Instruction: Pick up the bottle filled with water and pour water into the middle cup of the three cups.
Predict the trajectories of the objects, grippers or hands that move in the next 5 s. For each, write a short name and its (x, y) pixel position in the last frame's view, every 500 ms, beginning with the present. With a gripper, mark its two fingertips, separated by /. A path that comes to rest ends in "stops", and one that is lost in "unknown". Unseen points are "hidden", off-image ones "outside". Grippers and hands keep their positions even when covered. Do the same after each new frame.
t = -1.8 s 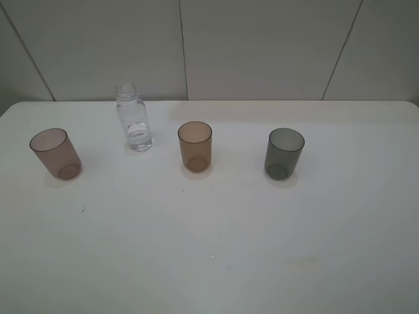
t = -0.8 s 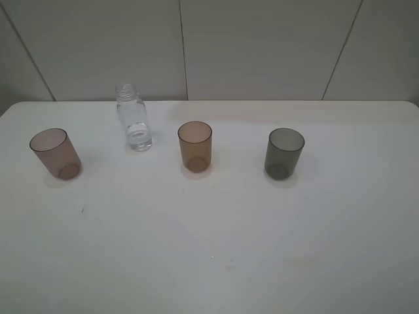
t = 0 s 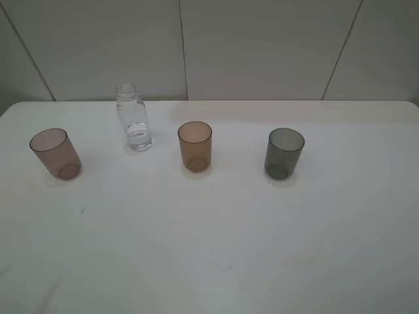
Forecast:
black robot gripper: outside (38, 105)/(2, 99) (91, 118)/(57, 115) (119, 136)/(82, 131) (124, 139)/(89, 134) (133, 136)/(98, 130) (143, 123)/(109, 118) (152, 128)/(120, 122) (154, 124)/(123, 117) (156, 118)/(125, 112) (157, 121)/(127, 115)

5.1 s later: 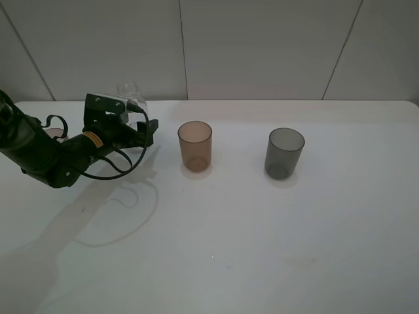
clear plastic bottle: (135, 116) (135, 116) (136, 117) (137, 117) (137, 111) (135, 88) (118, 102) (116, 114) (124, 117) (136, 118) (145, 116)
black robot gripper: (158, 124)/(128, 117) (158, 118)/(128, 113) (158, 117)/(130, 112) (157, 117)/(132, 112) (158, 111)/(134, 106) (158, 92)/(133, 81) (132, 112)/(114, 91) (130, 125)/(119, 98) (138, 130)/(132, 103) (150, 133)/(147, 106) (156, 133)/(156, 105)

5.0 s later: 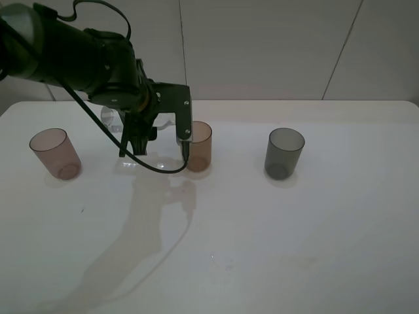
clear plastic bottle: (145, 116) (147, 109) (148, 105) (152, 99) (156, 94) (157, 90) (158, 86) (159, 84) (160, 81) (161, 79) (163, 77)
black robot gripper: (156, 133)/(156, 105) (154, 129)/(159, 100) (153, 125)/(160, 96) (153, 119)/(163, 91) (154, 114)/(165, 86) (153, 110)/(167, 82) (152, 107)/(168, 78) (152, 105)/(170, 76) (152, 104)/(172, 75) (152, 102)/(174, 73) (152, 100)/(177, 71)

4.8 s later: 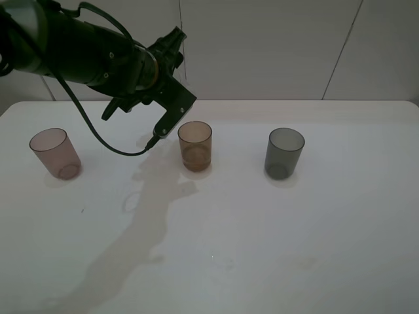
clear plastic bottle: (162, 77) (165, 77) (162, 82) (147, 86) (143, 89) (152, 95) (153, 103) (149, 113) (142, 119) (139, 120) (138, 120)
black robot gripper: (151, 99)/(176, 71) (154, 100)/(179, 72) (158, 105)/(175, 75) (162, 106)/(155, 79) (166, 103)/(142, 84) (170, 103)/(145, 92) (174, 108)/(150, 97) (170, 117)/(146, 106) (164, 124)/(138, 113) (165, 119)/(136, 107) (161, 96)/(132, 84)

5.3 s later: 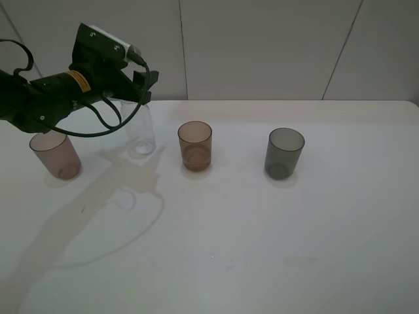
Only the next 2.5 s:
black robot gripper: (158, 75)/(127, 64) (126, 41)/(87, 23) (31, 26)/(0, 5) outside outside outside

